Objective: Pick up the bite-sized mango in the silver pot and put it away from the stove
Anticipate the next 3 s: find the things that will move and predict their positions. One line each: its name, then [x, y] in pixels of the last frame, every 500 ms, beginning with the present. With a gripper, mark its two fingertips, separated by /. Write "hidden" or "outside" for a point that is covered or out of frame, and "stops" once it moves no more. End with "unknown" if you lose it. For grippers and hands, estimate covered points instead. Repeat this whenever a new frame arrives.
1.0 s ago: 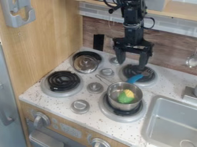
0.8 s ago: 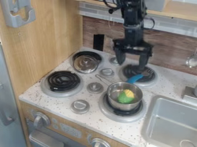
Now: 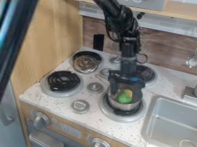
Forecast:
green and yellow toy mango: [126, 97] [124, 96] [128, 85] [106, 60] [63, 46] [51, 60] [45, 66]
black robot gripper: [114, 93]/[135, 100] [114, 97]/[132, 103] [119, 87]/[135, 90] [99, 65]/[115, 65] [55, 50]/[71, 51] [42, 63]/[58, 65] [35, 66]/[53, 69]

